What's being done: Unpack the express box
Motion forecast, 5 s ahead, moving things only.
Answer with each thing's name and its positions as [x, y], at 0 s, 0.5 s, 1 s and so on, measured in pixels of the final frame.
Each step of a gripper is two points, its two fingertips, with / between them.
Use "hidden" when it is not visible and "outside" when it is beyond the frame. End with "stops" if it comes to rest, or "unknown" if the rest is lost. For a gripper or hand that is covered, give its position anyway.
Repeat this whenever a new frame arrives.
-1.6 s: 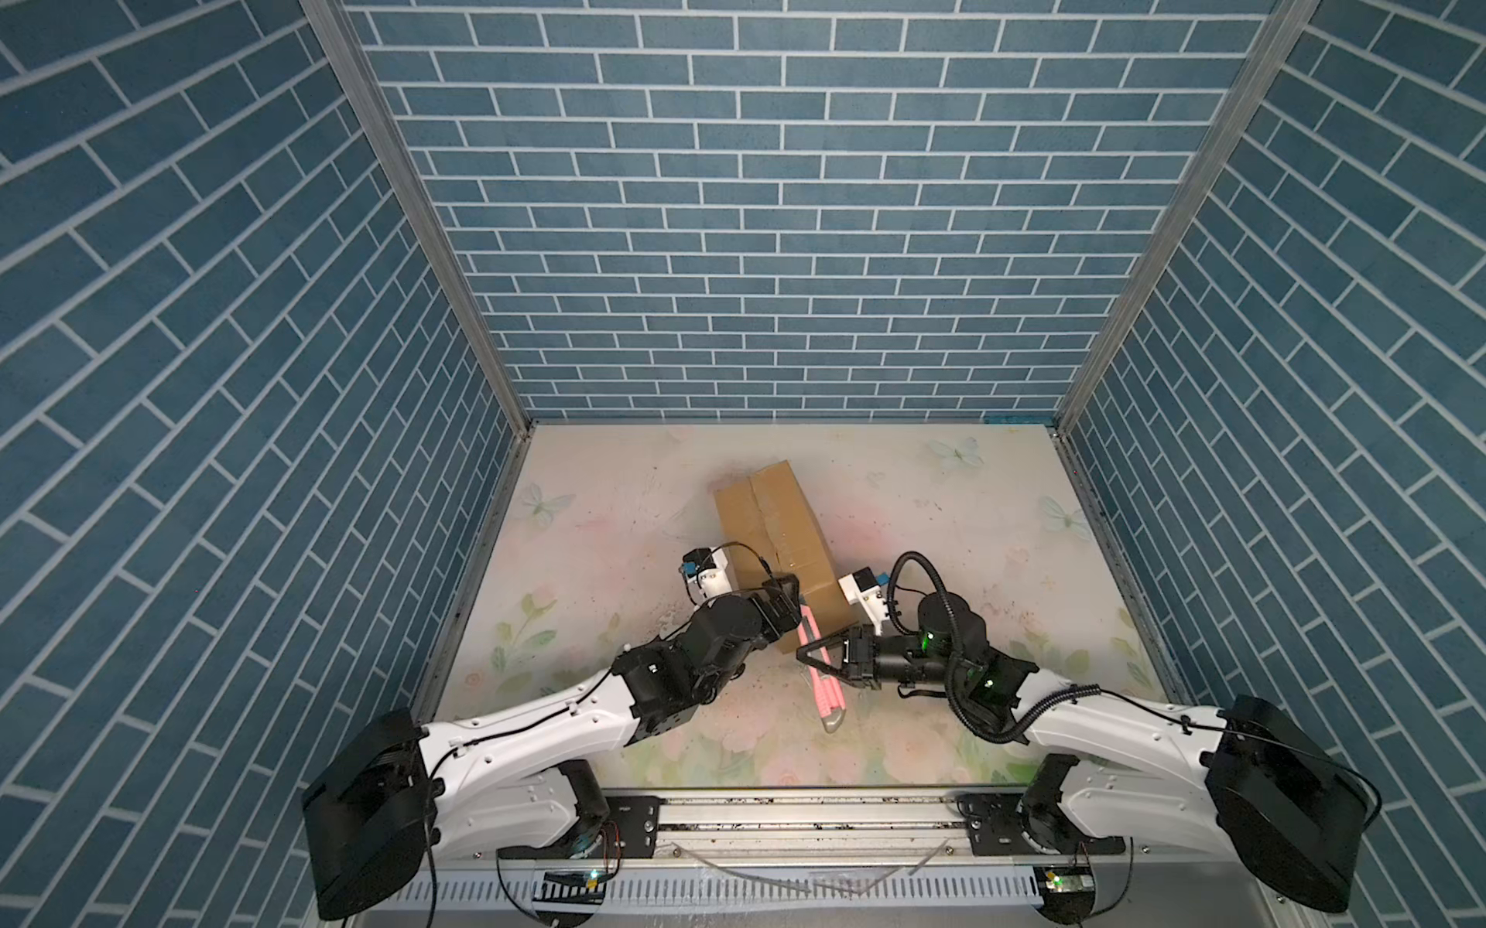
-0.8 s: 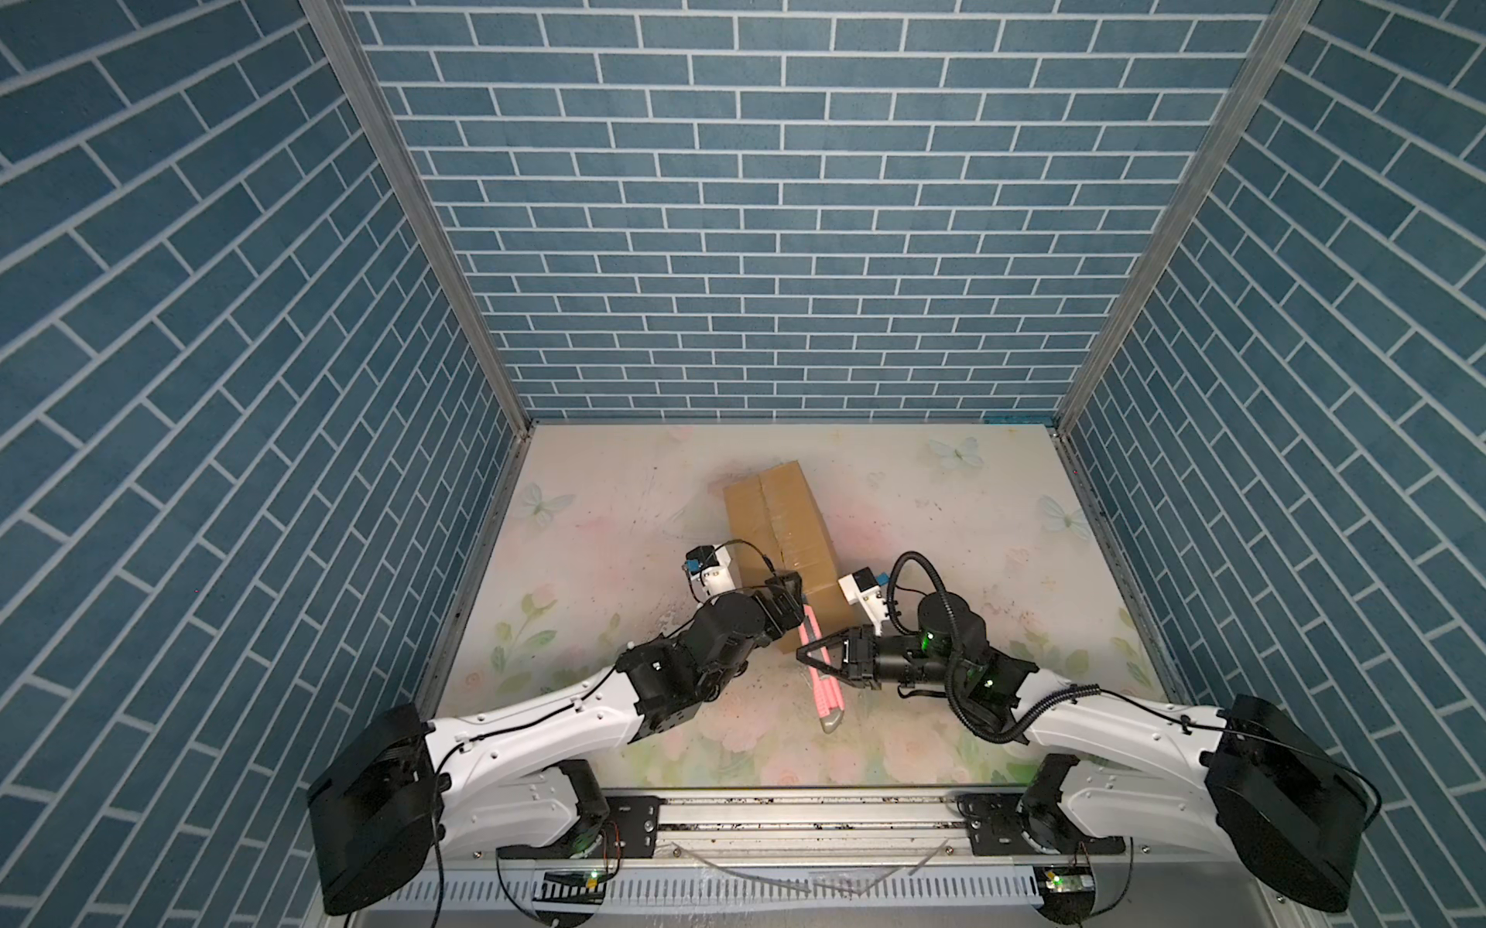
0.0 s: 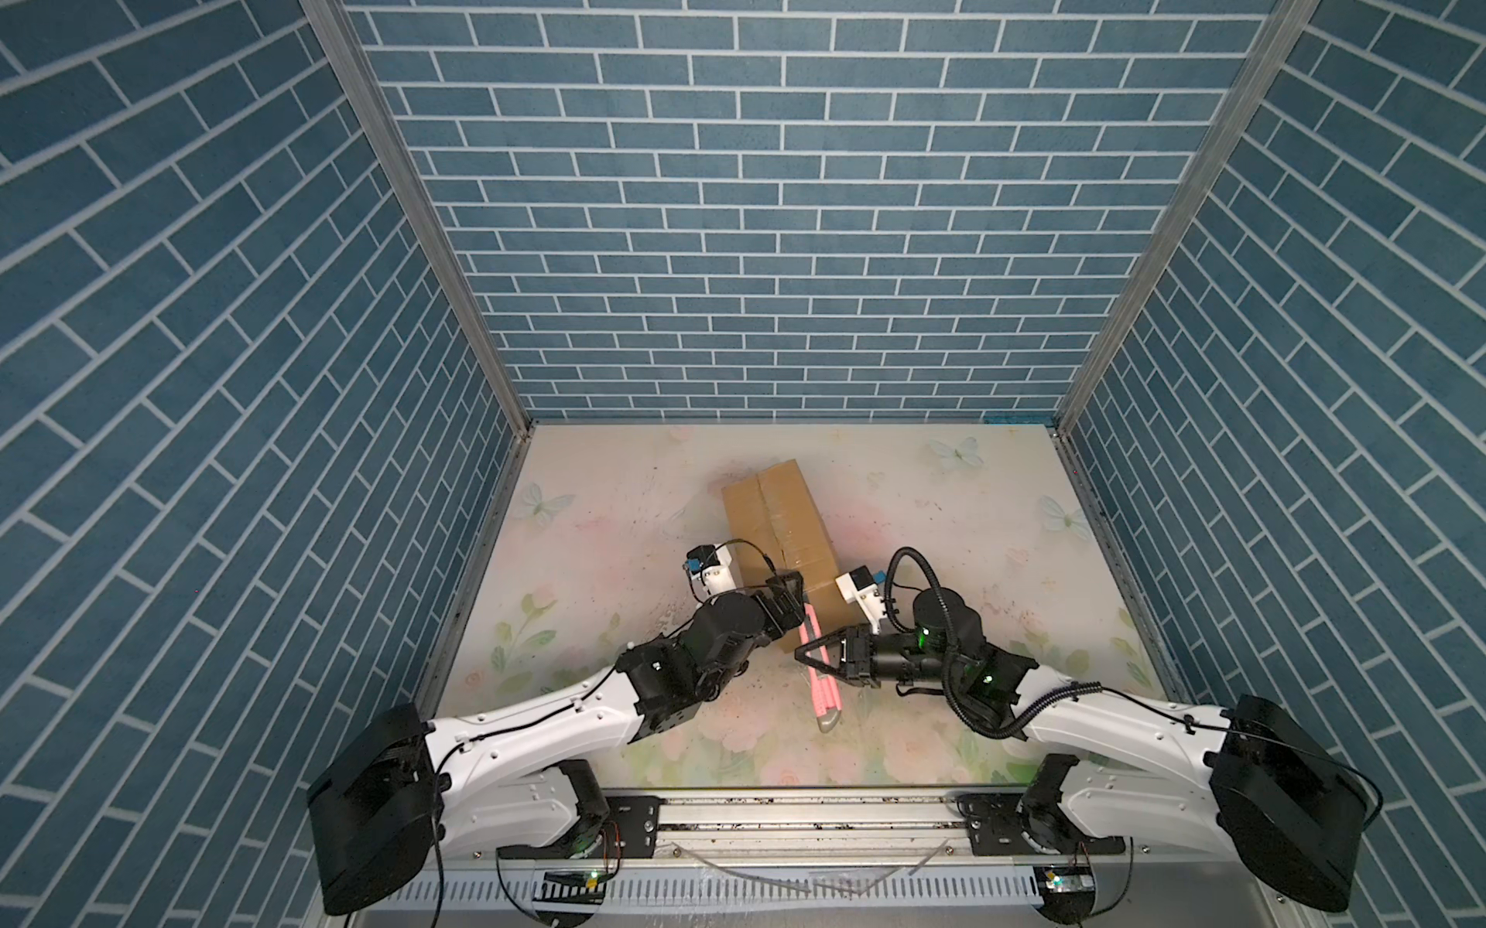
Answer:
brown cardboard box: [789, 554] [792, 553] [799, 554] [812, 558] stops
pink utility knife: [817, 661] [817, 658] [816, 660] [813, 671] [856, 681] [906, 663] [948, 631] [964, 622] [971, 626] [979, 629] [989, 629]
robot's left gripper: [754, 599]/[801, 578] [756, 596]/[802, 575] [758, 592]/[805, 572] [769, 579]/[814, 559] [742, 575]/[785, 553] [730, 581]/[778, 560] [726, 578]/[773, 555] [714, 575]/[758, 549] stops
robot's right gripper: [796, 656]/[798, 658] [794, 651]/[796, 653] [794, 654]/[796, 655] [790, 671]/[792, 672] [818, 687]/[820, 688] [903, 629]/[908, 630] [939, 632]/[946, 633] [955, 625]/[963, 625] [962, 626]/[969, 627] [965, 620]/[980, 621] [984, 590]/[1013, 593]

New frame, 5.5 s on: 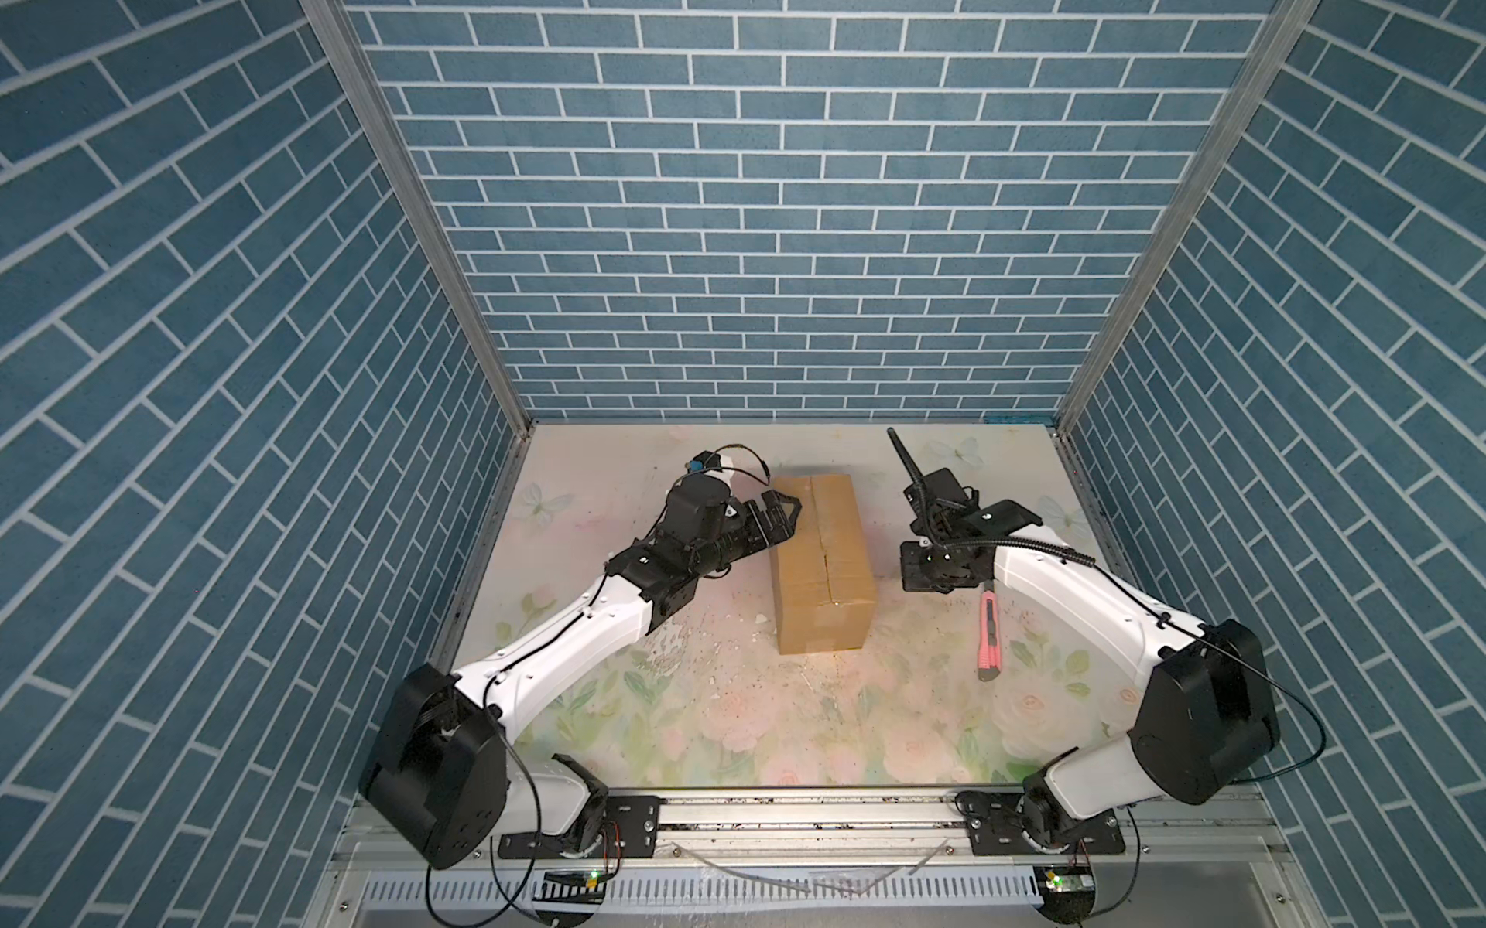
brown cardboard box: [822, 564] [817, 564] [815, 561] [815, 561] [815, 561] [795, 566] [775, 570] stops
robot's left gripper: [753, 524]/[797, 504] [783, 515]/[828, 500] [737, 475]/[781, 457] [707, 544]/[754, 525] [721, 576]/[763, 550] [735, 569]/[775, 541] [705, 555]/[744, 524] [675, 542]/[714, 511] [677, 592]/[719, 562] [699, 606]/[741, 576] [695, 593]/[735, 562]
robot's right gripper: [921, 577]/[921, 577] [854, 606]/[854, 606] [882, 596]/[882, 596] [937, 543]/[937, 543] [901, 514]/[901, 514] [873, 531]/[873, 531] [855, 584]/[855, 584] [896, 551]/[896, 551] [863, 510]/[863, 510] [845, 522]/[845, 522] [840, 560]/[840, 560]

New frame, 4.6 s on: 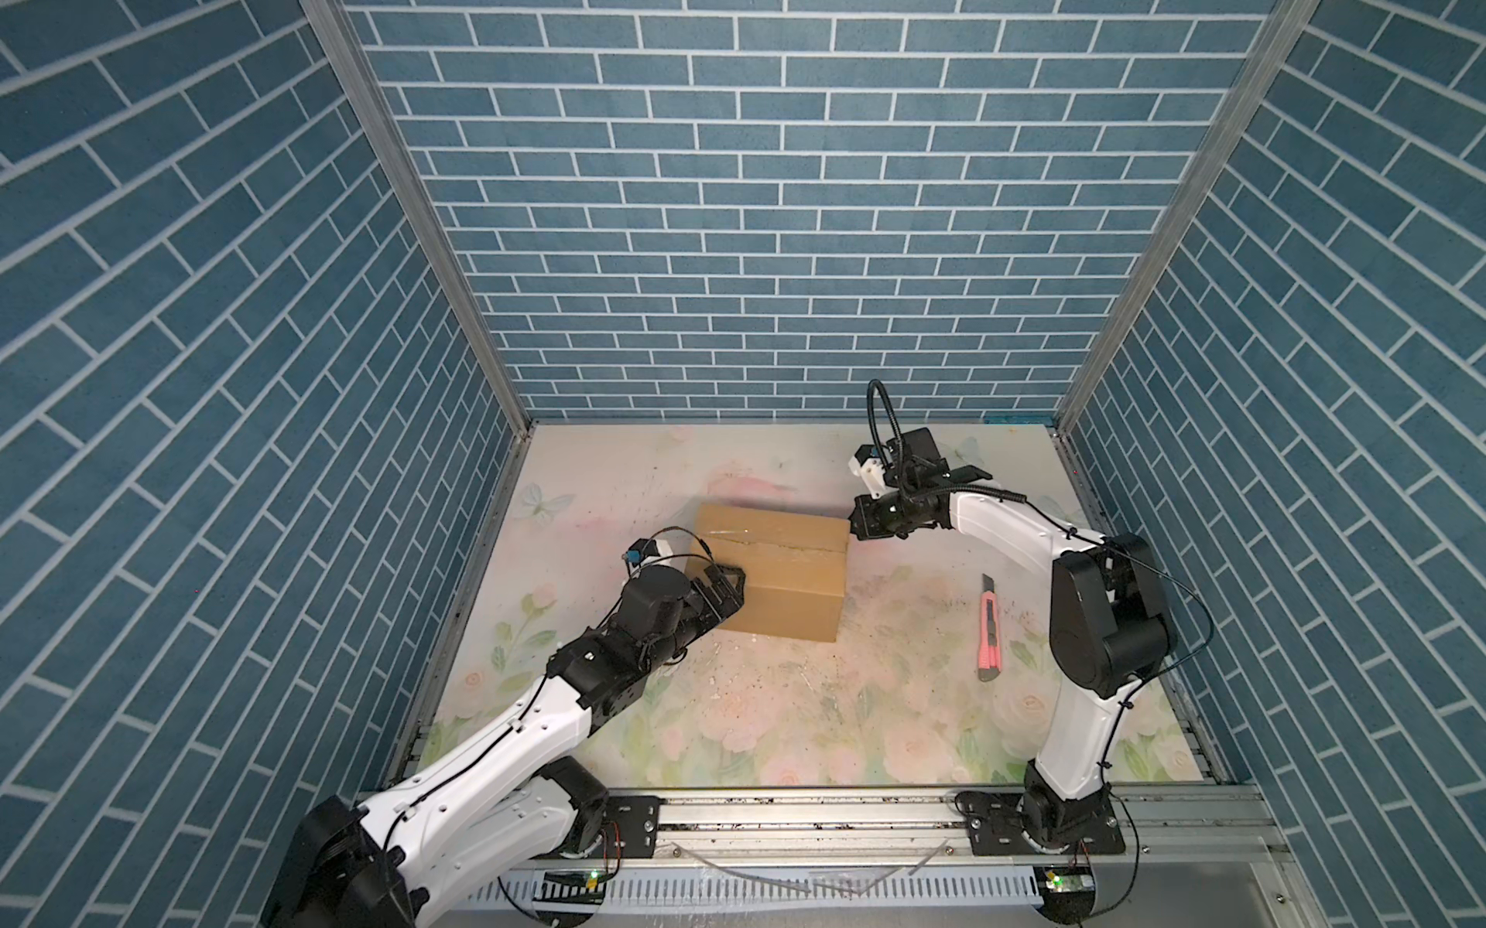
brown cardboard box: [771, 571] [766, 579] [757, 596] stops
pink utility knife: [989, 629] [989, 629] [989, 629] [989, 629] [989, 629] [989, 629] [989, 629] [988, 626] [977, 604] [967, 582] [939, 564]
robot's left gripper: [701, 604]/[743, 575] [693, 592]/[733, 561] [667, 580]/[702, 544] [670, 560]/[705, 525] [679, 556]/[713, 523] [657, 528]/[702, 500] [654, 532]/[704, 509] [665, 523]/[715, 501] [700, 510]/[750, 493] [787, 502]/[832, 492] [863, 514]/[897, 505]
robot's right gripper: [845, 527]/[845, 527] [841, 564]/[841, 564] [833, 579]/[833, 579] [838, 578]/[838, 578] [904, 563]/[911, 564] [969, 612]/[1003, 626] [980, 631]/[1012, 645] [975, 639]/[1001, 650] [976, 636]/[992, 642] [961, 596]/[976, 600] [921, 570]/[936, 572]

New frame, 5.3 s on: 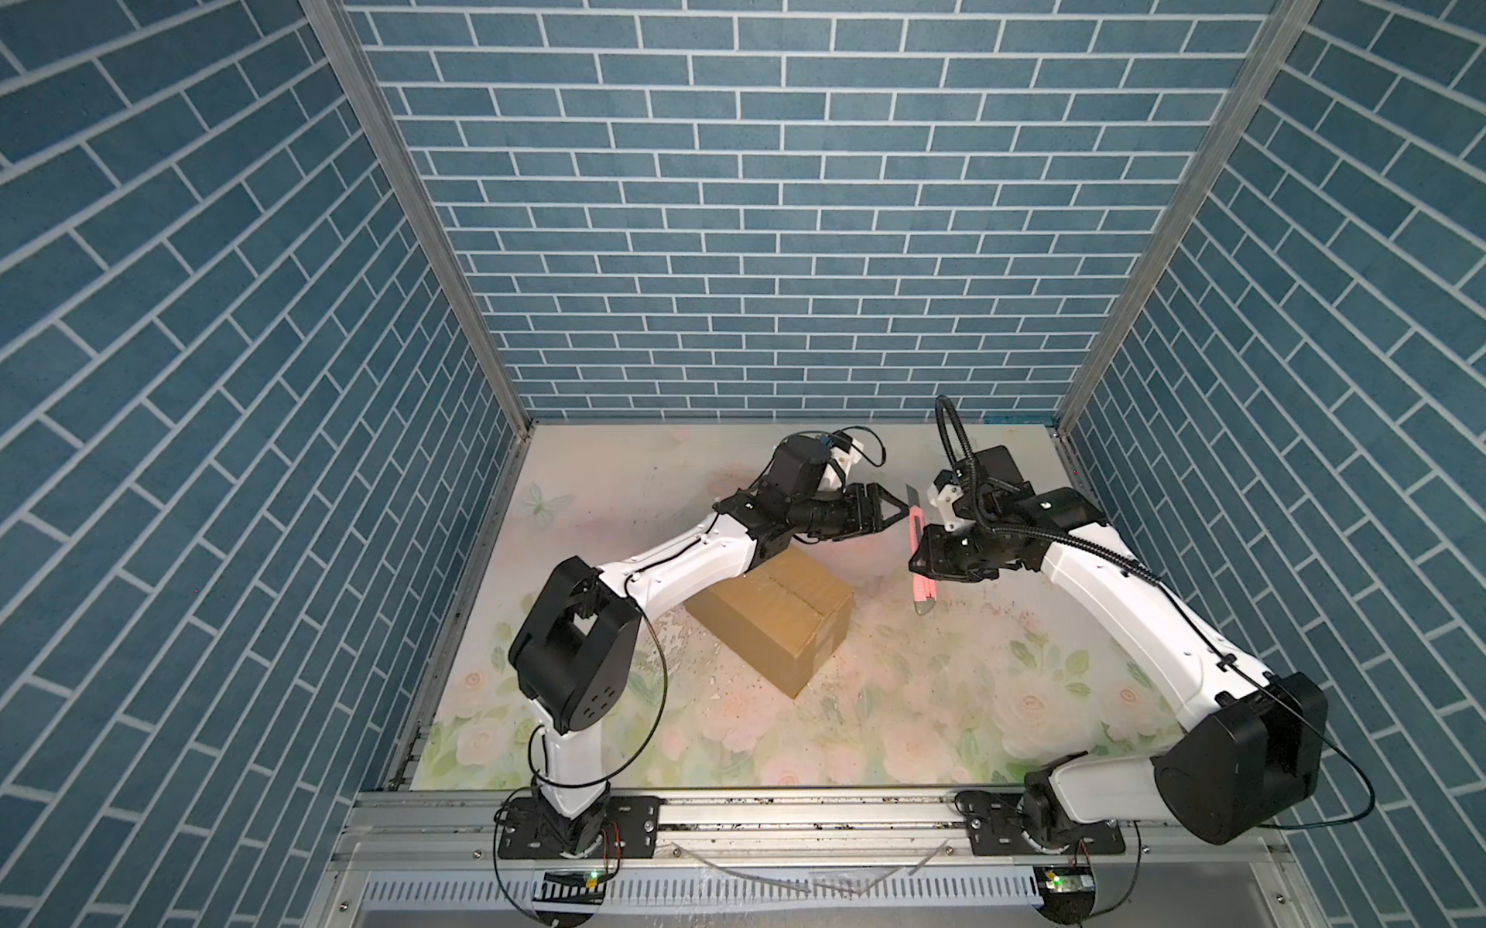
pink utility knife: [920, 552] [913, 551] [909, 552] [911, 551] [916, 546] [923, 532] [928, 525] [932, 519] stops
robot's left gripper: [879, 517]/[907, 510] [898, 525]/[919, 520] [910, 521]/[922, 518] [917, 517]/[921, 515] [922, 510]/[927, 508] [925, 494]/[929, 492] [922, 482]/[925, 480] [930, 479]/[932, 476] [937, 476]/[939, 474] [939, 475]/[941, 472] [932, 489]/[941, 479]
robot's right gripper: [912, 566]/[927, 568] [904, 567]/[919, 567] [901, 569]/[915, 569] [902, 566]/[917, 567] [906, 550]/[931, 553] [922, 537]/[940, 545] [922, 506]/[932, 513] [922, 501]/[930, 507] [925, 500]/[928, 503] stops

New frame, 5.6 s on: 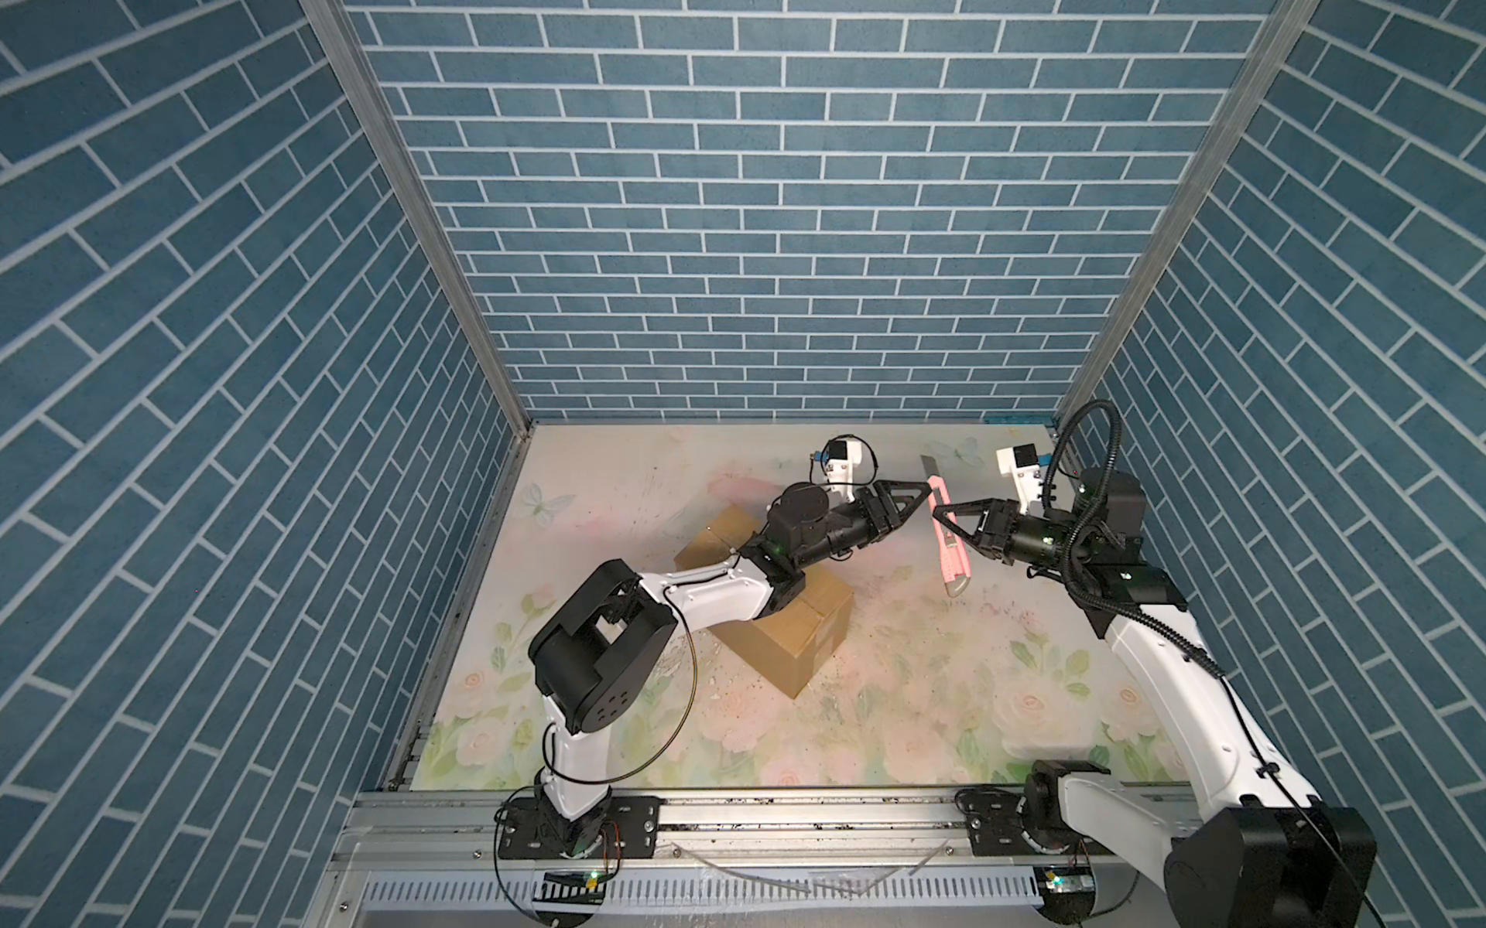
pink utility knife: [947, 527] [936, 594] [924, 662] [907, 681] [890, 680] [882, 680] [877, 680] stops
robot's left gripper: [914, 498]/[928, 487] [855, 505]/[885, 494] [729, 534]/[784, 527] [673, 556]/[737, 552] [654, 561]/[717, 554] [651, 558]/[713, 548] [656, 559]/[717, 549] stops
robot's right gripper: [936, 511]/[938, 513] [939, 547]/[941, 550] [912, 645]/[914, 648] [896, 664]/[898, 667] [874, 664]/[876, 666] [865, 665]/[867, 667] stops

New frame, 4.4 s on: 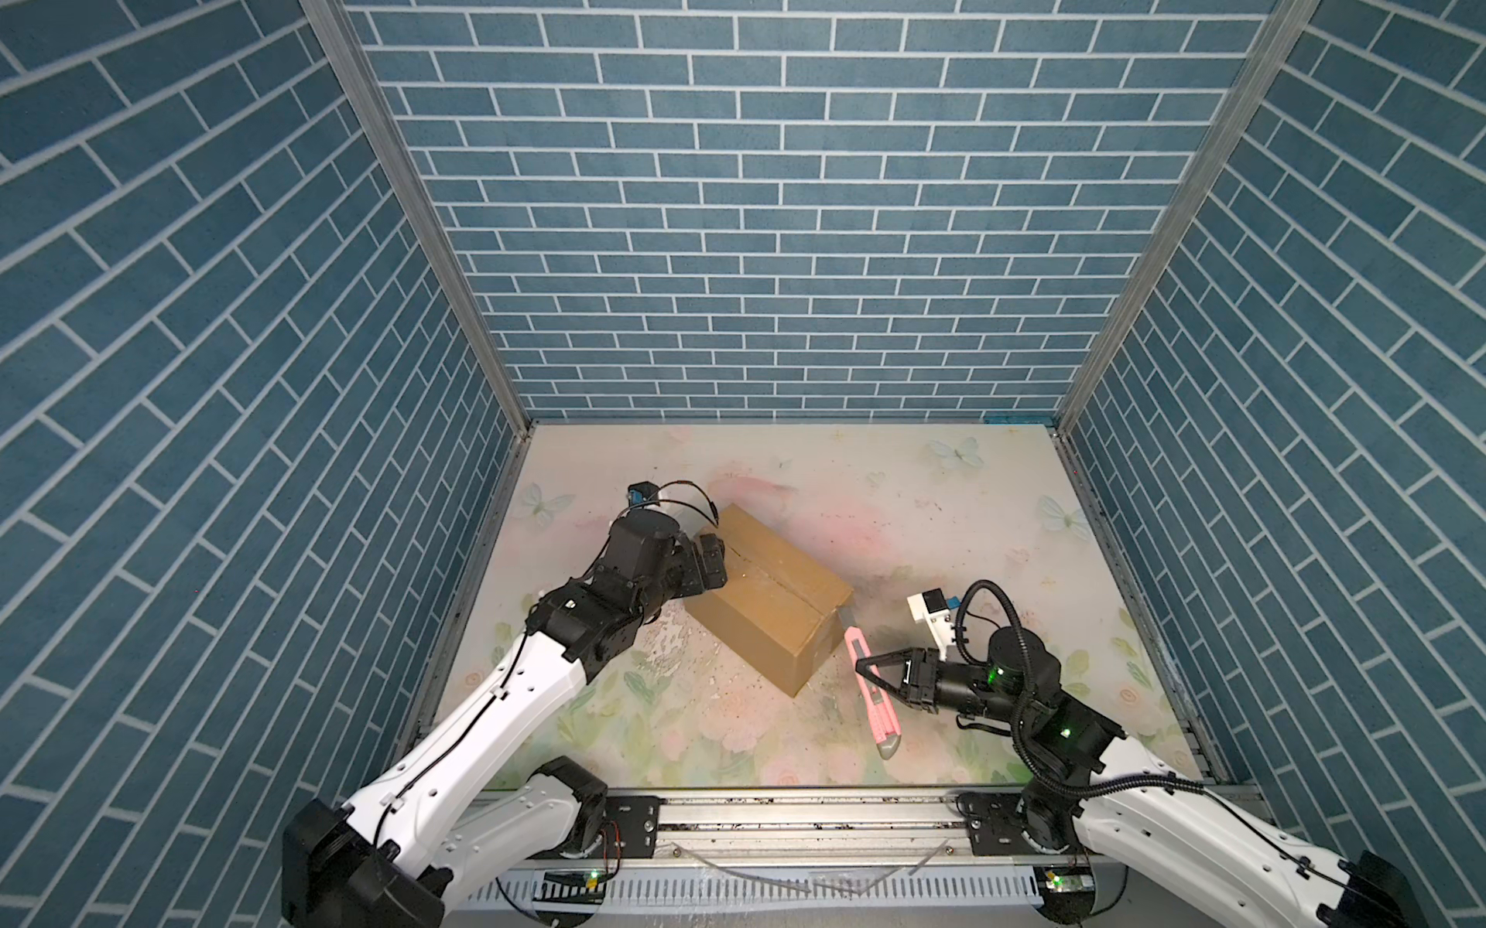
brown cardboard box: [766, 599] [765, 599] [763, 598] [763, 594] [766, 590] [769, 585] [772, 579] [775, 573] [780, 566] [787, 565] [794, 565]
pink utility knife: [873, 684] [869, 681] [863, 679] [858, 678] [856, 679] [853, 678] [850, 675] [843, 673] [831, 675] stops
robot's left gripper: [662, 556]/[721, 546] [666, 564]/[724, 552] [672, 566]/[728, 553] [693, 572]/[749, 561] [729, 600]/[781, 588] [744, 605]/[794, 590] [745, 607]/[794, 593] [748, 607]/[797, 592] stops
robot's right gripper: [857, 667]/[859, 669] [855, 666]/[856, 668] [849, 663]/[850, 665] [846, 663]/[847, 666] [844, 665]/[846, 668] [841, 665]/[843, 667] [838, 661]/[839, 664] [832, 659]/[833, 662] [820, 662]/[821, 665] stops

